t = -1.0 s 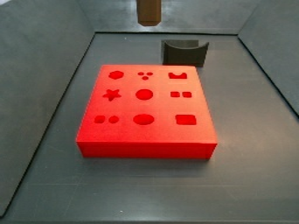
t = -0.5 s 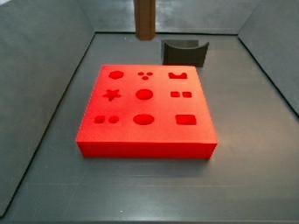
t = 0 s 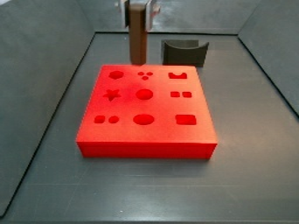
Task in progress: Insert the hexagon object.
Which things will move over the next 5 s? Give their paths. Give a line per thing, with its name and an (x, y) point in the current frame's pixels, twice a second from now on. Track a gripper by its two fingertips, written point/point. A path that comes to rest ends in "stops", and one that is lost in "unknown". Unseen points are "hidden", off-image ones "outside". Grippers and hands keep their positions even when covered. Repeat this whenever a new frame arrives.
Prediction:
brown hexagonal peg: (138, 35) (124, 37) (122, 35) (117, 42) (114, 47) (111, 51) (113, 52) (115, 53) (115, 54) stops
gripper: (147, 28)/(127, 25) (132, 32)/(115, 28) (129, 29)/(114, 26) (123, 38)/(110, 34) (119, 46)/(106, 42) (115, 47)/(102, 43) (118, 48)/(105, 44) (123, 49)/(111, 45) (121, 50)/(108, 45) (116, 50)/(104, 45) (119, 50)/(106, 45)

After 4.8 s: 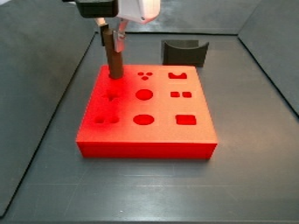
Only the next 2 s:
brown hexagonal peg: (113, 54) (113, 53) (112, 56) (114, 61) (116, 66)
gripper: (119, 50)/(106, 45) (119, 50)/(106, 45) (118, 52)/(104, 47) (116, 58)/(103, 53) (121, 69)/(108, 64)

